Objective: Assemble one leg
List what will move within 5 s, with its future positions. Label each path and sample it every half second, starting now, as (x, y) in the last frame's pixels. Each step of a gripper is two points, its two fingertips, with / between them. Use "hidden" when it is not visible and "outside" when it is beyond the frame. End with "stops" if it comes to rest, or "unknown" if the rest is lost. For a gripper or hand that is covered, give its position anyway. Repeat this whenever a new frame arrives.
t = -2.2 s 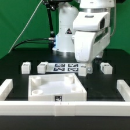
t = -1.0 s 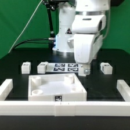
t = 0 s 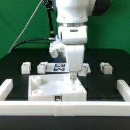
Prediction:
white square tabletop: (57, 88) (57, 88) (57, 88) (57, 88) (58, 88) (61, 89) (71, 90) (85, 91) (98, 92) stops
gripper: (73, 79)/(71, 71) (62, 76)/(58, 69) (59, 82)/(56, 74) (58, 84)/(55, 76) (57, 81)/(56, 79) (56, 80)/(56, 80) (73, 81)/(73, 80) (91, 83)/(90, 82) (97, 84)/(97, 83) (98, 87)/(96, 81) (98, 88)/(95, 80)

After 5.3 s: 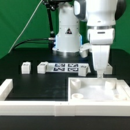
white table leg with tags: (106, 68) (106, 68) (106, 68) (106, 68) (106, 68) (106, 68) (106, 68) (106, 68) (106, 68) (108, 68) (110, 60)
gripper: (100, 80)/(99, 73) (100, 69)/(102, 63) (97, 68)/(106, 63) (101, 66)/(117, 64) (103, 66)/(119, 64) (101, 65)/(117, 64) (100, 65)/(116, 63) (99, 67)/(114, 66) (100, 67)/(114, 66) (104, 67)/(110, 66) (105, 60)/(112, 60)

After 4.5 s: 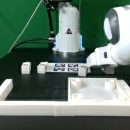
white table leg with tags: (108, 68) (110, 60) (110, 57) (111, 54) (112, 52) (113, 53) (114, 55) (115, 56) (121, 63) (123, 69) (123, 74)
gripper: (104, 67)/(110, 66) (105, 60)/(112, 60) (105, 51)/(112, 51) (107, 54)/(115, 53) (107, 52)/(115, 52) (105, 53)/(113, 52) (108, 57)/(116, 56) (108, 57)/(116, 56) (116, 65)/(125, 63) (115, 67)/(124, 66) (114, 76)/(124, 74)

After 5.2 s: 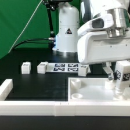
white table leg with tags: (123, 76) (125, 79) (124, 82) (123, 84) (123, 84) (123, 84) (123, 84) (123, 84) (123, 84) stops
gripper: (115, 78)/(124, 77) (117, 81)/(126, 79) (117, 84)/(126, 82) (116, 86)/(126, 85) (113, 87)/(129, 85) (111, 87)/outside (112, 77)/outside (115, 78)/outside (114, 81)/outside (119, 79)/(129, 77) (116, 79)/(128, 78)

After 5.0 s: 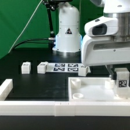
gripper: (116, 79)/(128, 78) (115, 78)/(126, 80) (117, 77)/(126, 81) (114, 76)/outside (112, 79)/outside (114, 80)/outside (117, 80)/(129, 79) (116, 79)/(128, 80) (119, 78)/(127, 82) (121, 77)/(129, 83) (115, 76)/outside

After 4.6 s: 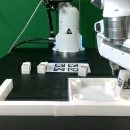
white table leg with tags: (124, 85) (124, 85) (124, 85) (124, 85) (122, 85) (121, 85) (122, 85) stops
gripper: (119, 77)/outside (115, 77)/outside (114, 80)/outside (118, 81)/outside (117, 81)/(129, 80) (116, 80)/(128, 81) (119, 79)/(128, 83) (122, 79)/(129, 83) (115, 78)/outside (112, 82)/outside (110, 84)/outside

